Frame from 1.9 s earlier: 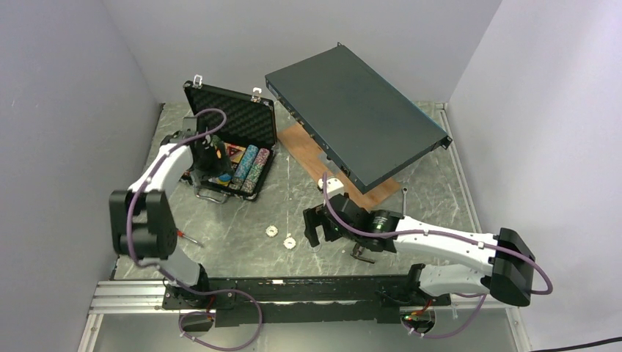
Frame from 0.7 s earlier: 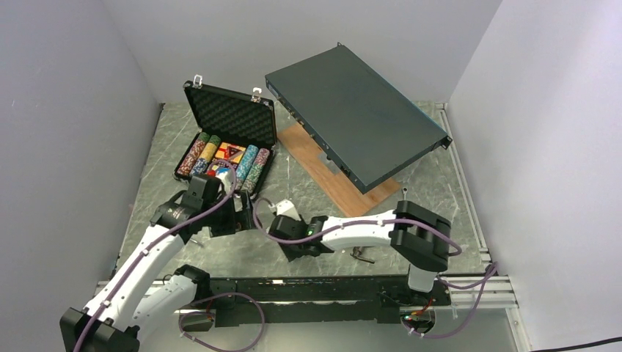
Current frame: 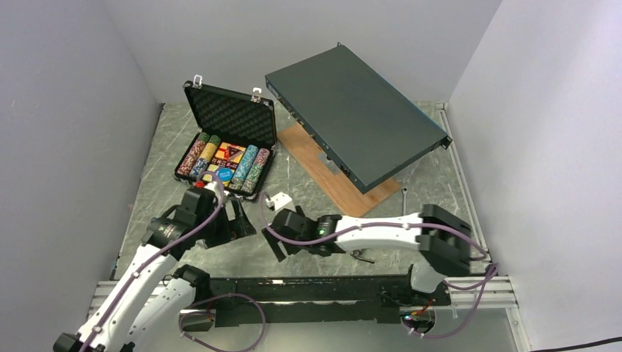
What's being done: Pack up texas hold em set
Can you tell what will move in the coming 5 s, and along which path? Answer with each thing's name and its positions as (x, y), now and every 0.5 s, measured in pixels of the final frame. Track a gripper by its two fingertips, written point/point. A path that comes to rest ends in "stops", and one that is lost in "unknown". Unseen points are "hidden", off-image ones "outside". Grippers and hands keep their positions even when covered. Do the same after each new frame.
robot's left gripper: (230, 239)/(255, 231) (268, 259)/(295, 263) (279, 262)/(304, 272) (279, 258)/(303, 267) (278, 261)/(300, 269) (286, 261)/(305, 269) (286, 261)/(302, 268) (285, 262)/(299, 267) (278, 261)/(291, 264) (258, 255)/(271, 257) (238, 210)/(251, 208)
robot's right gripper: (275, 249)/(295, 234) (307, 233)/(330, 220) (324, 232)/(348, 220) (327, 234)/(351, 223) (333, 238)/(355, 227) (338, 232)/(358, 222) (333, 231)/(355, 221) (323, 240)/(349, 230) (323, 249)/(349, 239) (320, 249)/(346, 239) (317, 248)/(343, 237)

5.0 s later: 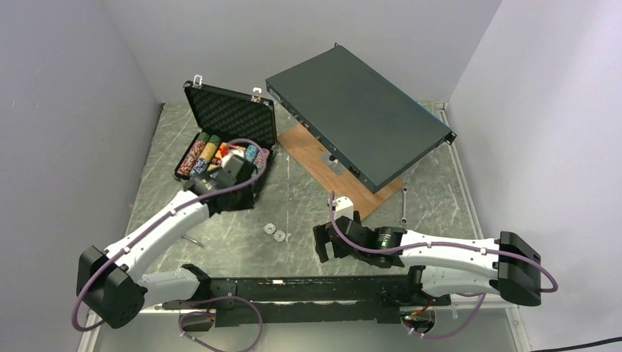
robot's left gripper: (235, 204)/(249, 203) (207, 165)/(220, 160) (205, 159)/(216, 155) (207, 167)/(219, 164) (207, 170)/(218, 167) stops

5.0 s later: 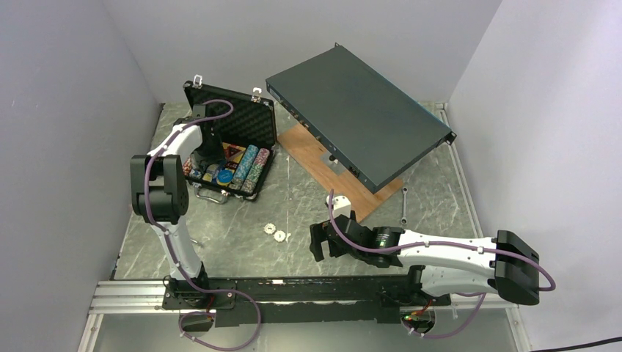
robot's left gripper: (204, 171)/(220, 167) (198, 168)/(219, 163) (198, 167)/(220, 162) (204, 170)/(229, 162) (235, 229)/(258, 223) (253, 238)/(274, 232) (259, 230)/(279, 222) (259, 232)/(274, 226) (222, 219)/(249, 206) (200, 224)/(226, 211) (191, 231)/(218, 217)
robot's right gripper: (311, 247)/(336, 237) (311, 248)/(336, 237) (310, 247)/(335, 237) (307, 249)/(332, 237) (292, 248)/(316, 233) (295, 244)/(311, 233) (301, 245)/(316, 235) (302, 247)/(320, 236) (277, 245)/(298, 230) (271, 246)/(286, 233) (272, 244)/(286, 232)

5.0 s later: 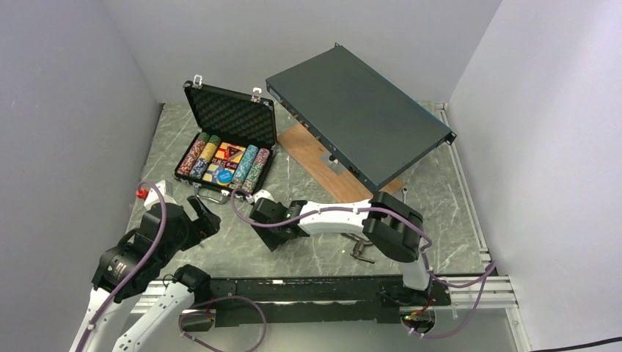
robot's left gripper: (191, 231)/(218, 217) (191, 232)/(218, 218) (197, 237)/(224, 224) (228, 240)/(252, 229) (261, 233)/(275, 221) (270, 231)/(278, 223) (278, 232)/(284, 226) (287, 233)/(289, 230) (286, 235)/(286, 235) (245, 203)/(245, 203) (232, 185)/(232, 185)
robot's right gripper: (272, 244)/(286, 232) (273, 241)/(283, 232) (277, 238)/(285, 232) (289, 232)/(297, 226) (288, 228)/(296, 221) (285, 229)/(292, 223) (283, 231)/(290, 224) (282, 234)/(290, 227) (280, 236)/(290, 226) (295, 234)/(312, 220) (297, 233)/(314, 220)

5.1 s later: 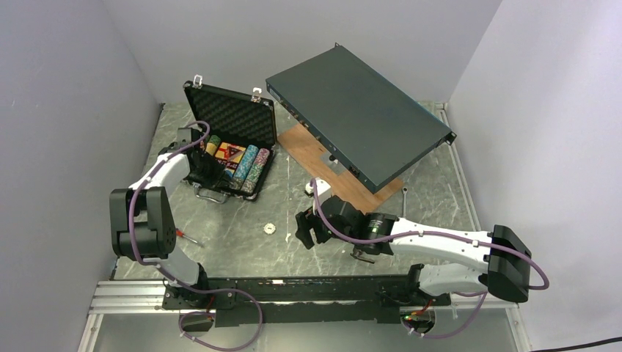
robot's left gripper: (233, 181)/(233, 181) (235, 178)/(235, 178) (235, 180)/(235, 180) (234, 183)/(235, 183) (231, 185)/(237, 176) (226, 195)/(240, 183) (216, 219)/(238, 207) (204, 224)/(228, 210) (203, 228)/(226, 213) stops
robot's right gripper: (297, 234)/(314, 220) (297, 235)/(315, 222) (297, 235)/(315, 222) (298, 237)/(315, 224) (297, 238)/(314, 225) (282, 248)/(303, 231) (260, 240)/(281, 225) (261, 236)/(276, 225) (264, 232)/(278, 223) stops

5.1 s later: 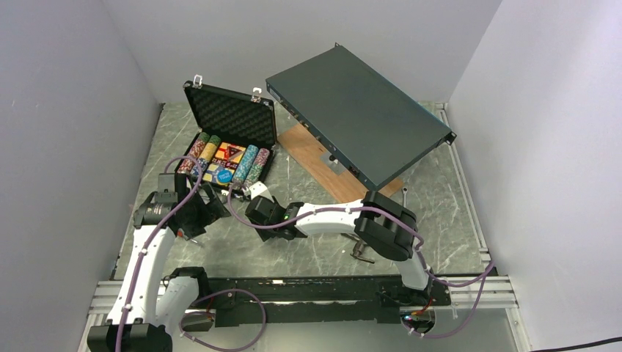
robot's left gripper: (206, 229)/(229, 214) (206, 231)/(229, 215) (212, 234)/(234, 219) (230, 239)/(248, 224) (243, 239)/(258, 223) (260, 228)/(271, 217) (276, 222)/(281, 218) (284, 223)/(286, 222) (285, 228)/(285, 228) (246, 199)/(246, 199) (233, 183)/(233, 183)
robot's right gripper: (263, 232)/(275, 223) (263, 232)/(274, 224) (264, 232)/(273, 226) (276, 235)/(284, 228) (285, 233)/(293, 226) (284, 228)/(291, 220) (282, 227)/(289, 219) (282, 227)/(289, 219) (280, 230)/(290, 218) (293, 231)/(311, 215) (297, 234)/(316, 218)

